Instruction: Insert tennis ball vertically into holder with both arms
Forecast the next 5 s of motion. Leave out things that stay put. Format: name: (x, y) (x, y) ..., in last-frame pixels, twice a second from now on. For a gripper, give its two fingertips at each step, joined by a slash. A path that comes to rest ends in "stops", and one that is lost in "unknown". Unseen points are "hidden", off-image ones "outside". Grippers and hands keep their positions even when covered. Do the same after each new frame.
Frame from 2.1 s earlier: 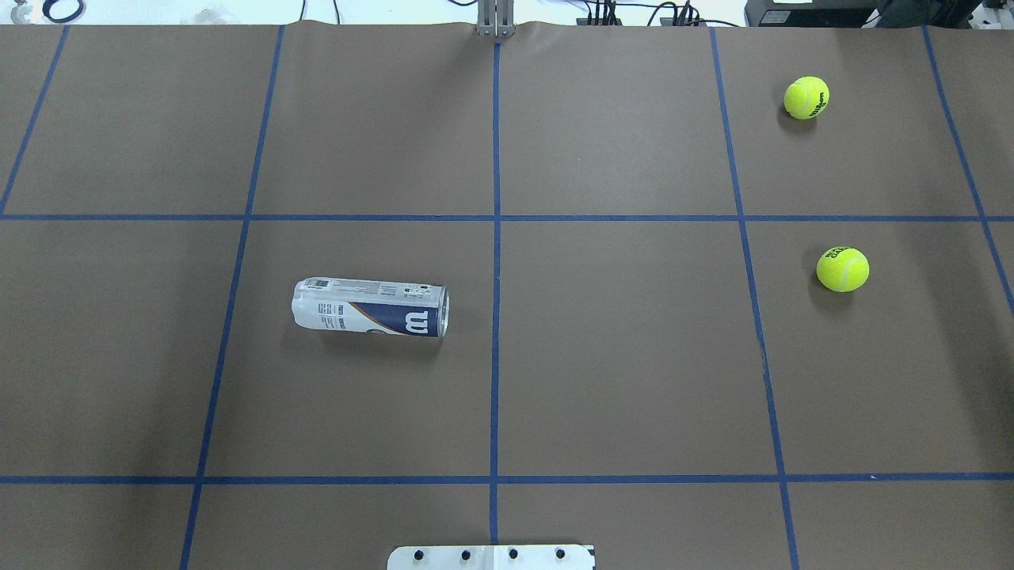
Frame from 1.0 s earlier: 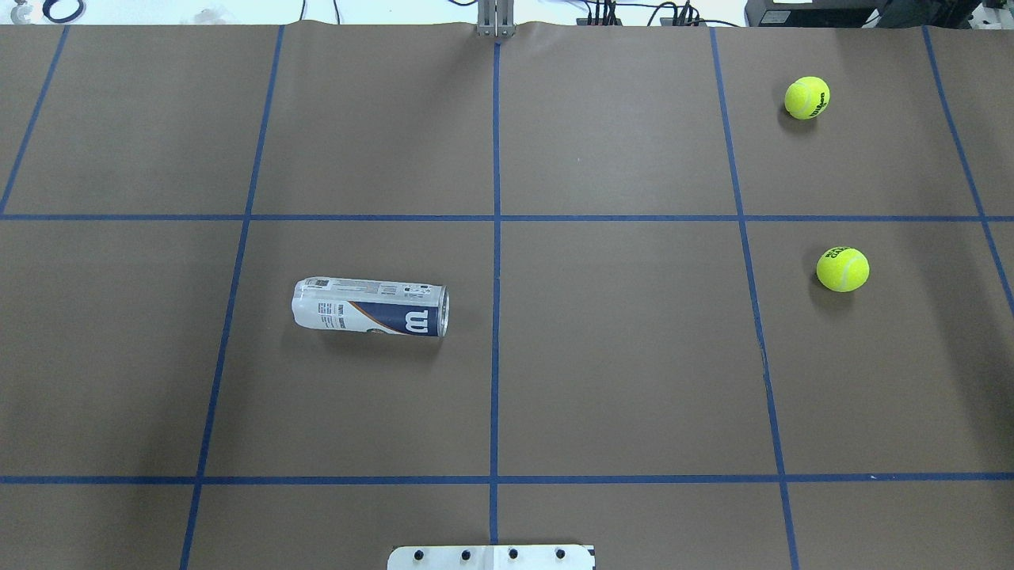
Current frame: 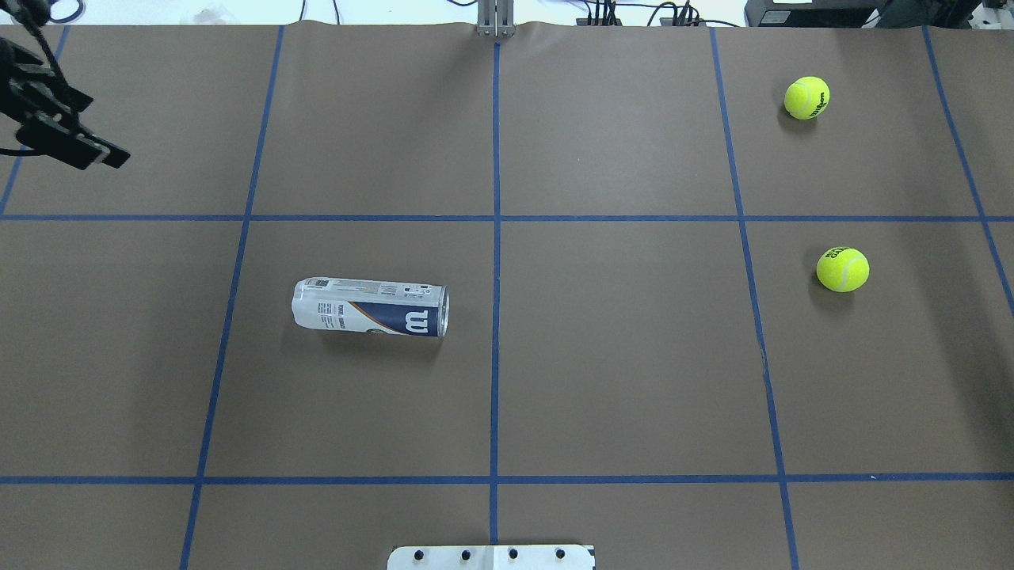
robot's left gripper: (93, 111)/(126, 163) (280, 164)/(300, 223) (366, 215)/(375, 280) (416, 245)/(421, 309) (454, 247)/(458, 309) (451, 259)/(454, 319) (444, 264)/(447, 324) (437, 272)/(440, 331) (441, 288)/(443, 347) stops

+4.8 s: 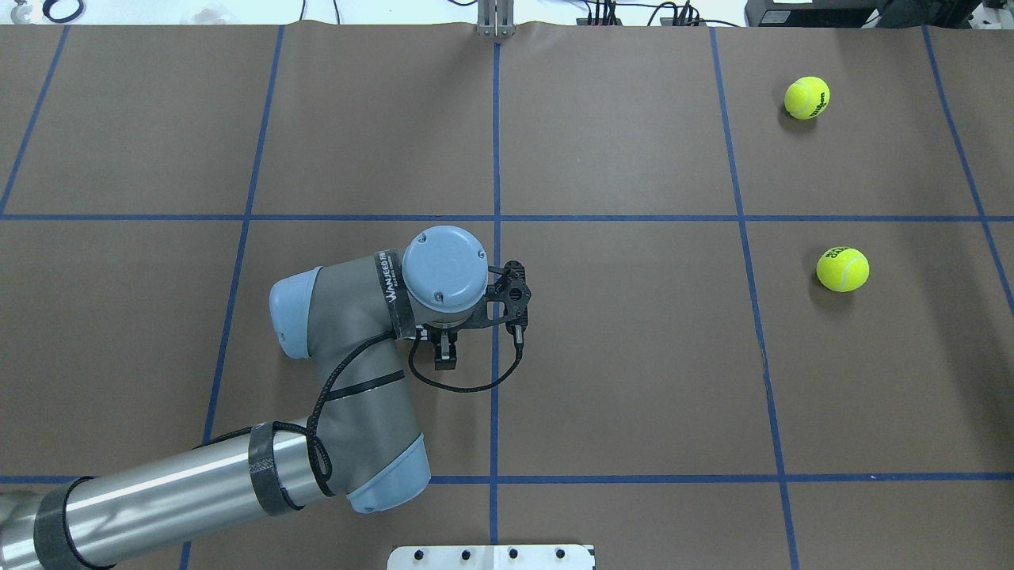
white and blue tennis ball can: hidden hidden hidden hidden (499, 224) (485, 213) (471, 202) (460, 199) (455, 206) stops
robot's left gripper: (440, 290)/(442, 348) (442, 289)/(444, 343) (462, 271)/(464, 320) (496, 211)/(516, 266) (539, 141)/(586, 190) (494, 129)/(547, 165) (451, 144)/(493, 174) (433, 155)/(473, 186) (432, 163)/(471, 193) (429, 165)/(470, 196) (426, 163)/(475, 201)

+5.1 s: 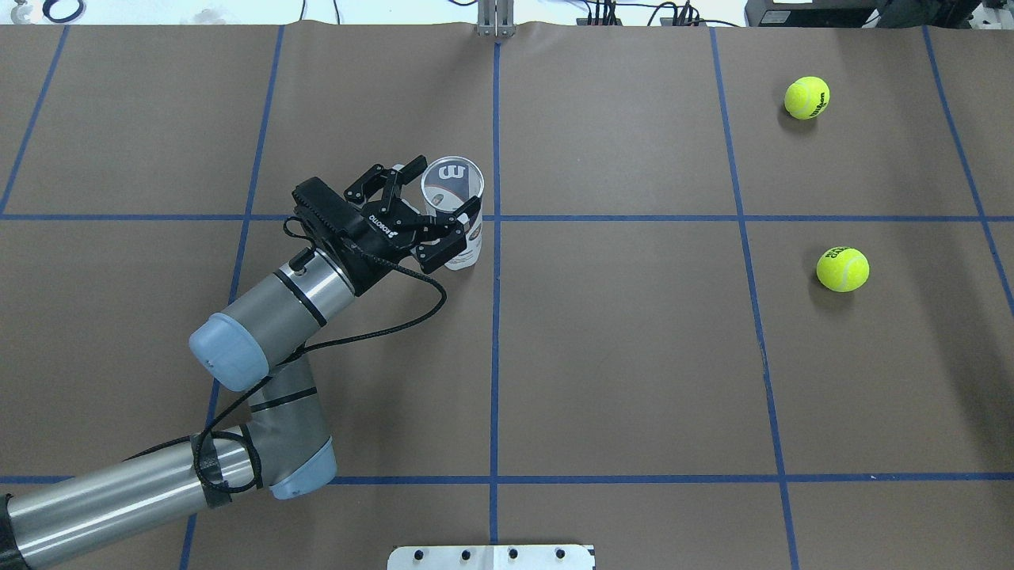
robot's left gripper: (428, 160)/(477, 197) (428, 112)/(483, 151) (386, 17)/(456, 55) (310, 12)/(376, 36) (224, 79)/(284, 98) (259, 114)/(316, 138) (276, 129)/(333, 154) stops
robot's right gripper: outside outside outside (990, 162)/outside (938, 182)/(996, 187) (883, 215)/(941, 214) (839, 241)/(892, 235) (813, 250)/(863, 241) (813, 261)/(862, 252) (809, 271)/(858, 262) (808, 273)/(845, 266)

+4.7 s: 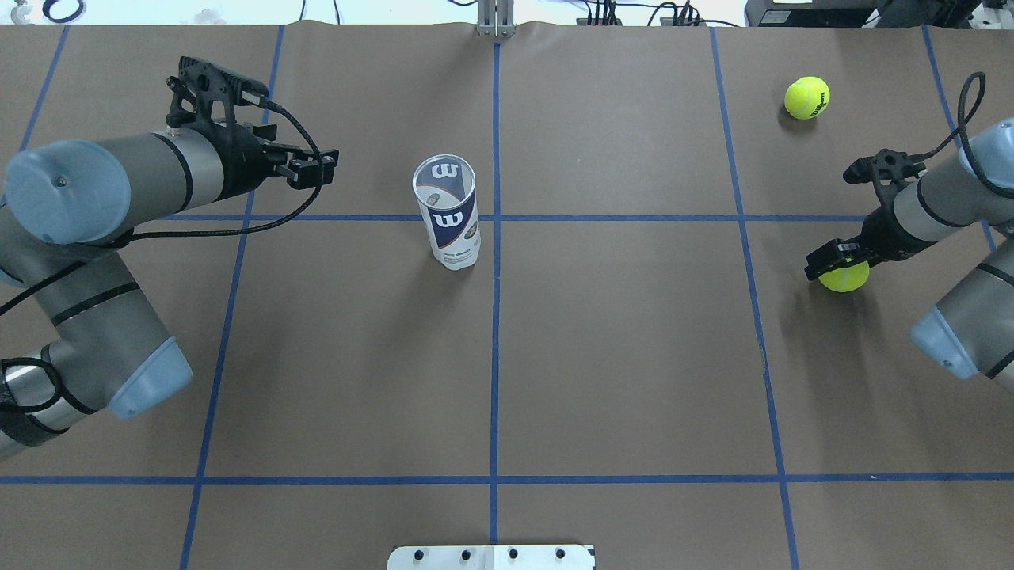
yellow tennis ball: (843, 269) (836, 254) (830, 238) (812, 204) (796, 188) (781, 175) (770, 165) stops
robot's left gripper: (276, 132)/(333, 157) (281, 130)/(338, 154) (302, 145)/(356, 170) (326, 192)/(376, 222) (349, 238)/(396, 270) (397, 254)/(446, 286) (409, 250)/(457, 282) (415, 242)/(463, 273) (423, 234)/(472, 265) (420, 227)/(469, 257) (421, 226)/(470, 256)
robot's right gripper: (808, 273)/(857, 264) (807, 271)/(842, 264) (803, 241)/(837, 236) (786, 207)/(820, 203) (766, 187)/(801, 185) (752, 175)/(787, 173) (743, 166)/(779, 164) stops

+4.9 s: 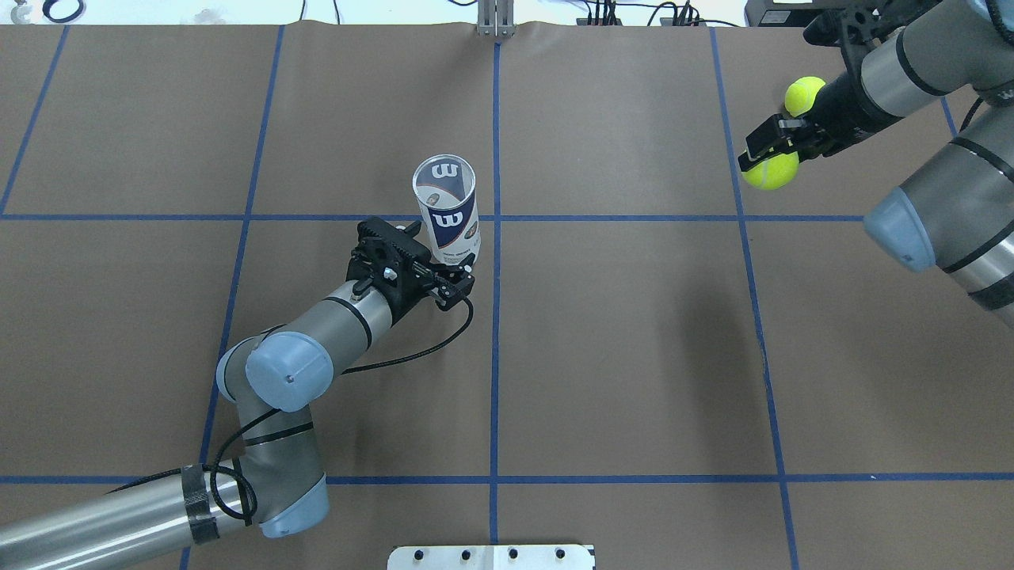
yellow tennis ball: (768, 165) (768, 165) (767, 165) (765, 163) (758, 157) (662, 132) (525, 127) (458, 155) (444, 162) (439, 163) (450, 179)
robot's left gripper: (421, 226)/(470, 256) (424, 222)/(473, 252) (425, 215)/(474, 244) (430, 211)/(479, 239) (435, 211)/(478, 236) (439, 212)/(477, 234) stops
robot's right gripper: (741, 165)/(777, 164) (741, 165)/(777, 164) (741, 166)/(777, 165) (739, 166)/(775, 164) (731, 161)/(768, 159) (639, 131)/(680, 137) (492, 122)/(542, 133) (429, 151)/(481, 158) (413, 160)/(464, 167) (411, 159)/(463, 166) (402, 155)/(474, 165)

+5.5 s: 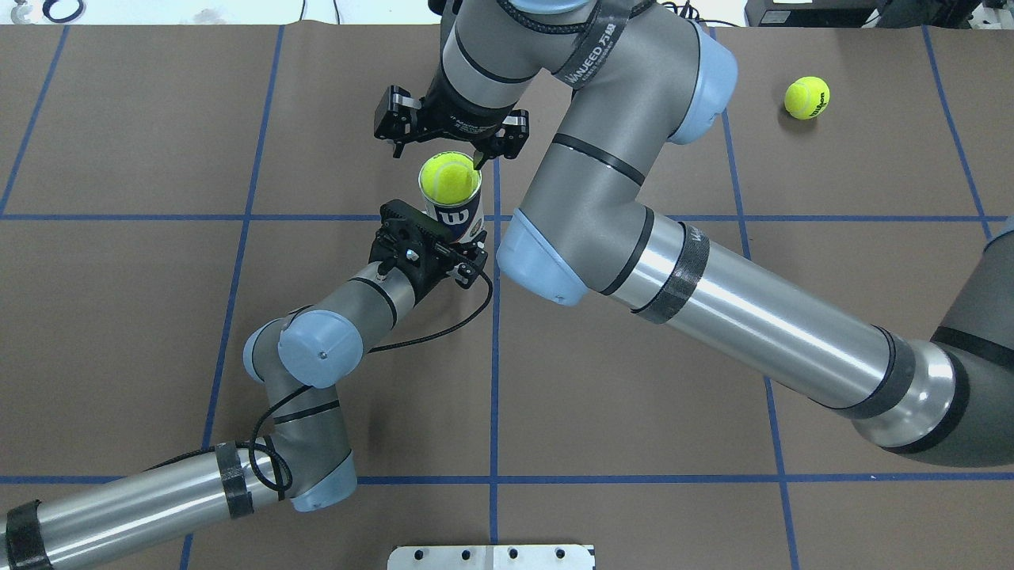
yellow tennis ball: (806, 98) (806, 98) (806, 98) (806, 98) hidden hidden hidden (806, 98) (806, 98) (799, 78) (786, 40)
robot's right gripper: (400, 152)/(473, 162) (400, 140)/(472, 150) (443, 141)/(454, 142) (545, 91)/(545, 91) (692, 51)/(692, 51) (774, 56)/(776, 55) (781, 72)/(824, 60) (795, 88)/(846, 72) (788, 105)/(838, 86) (789, 109)/(824, 95) (773, 61)/(809, 50)

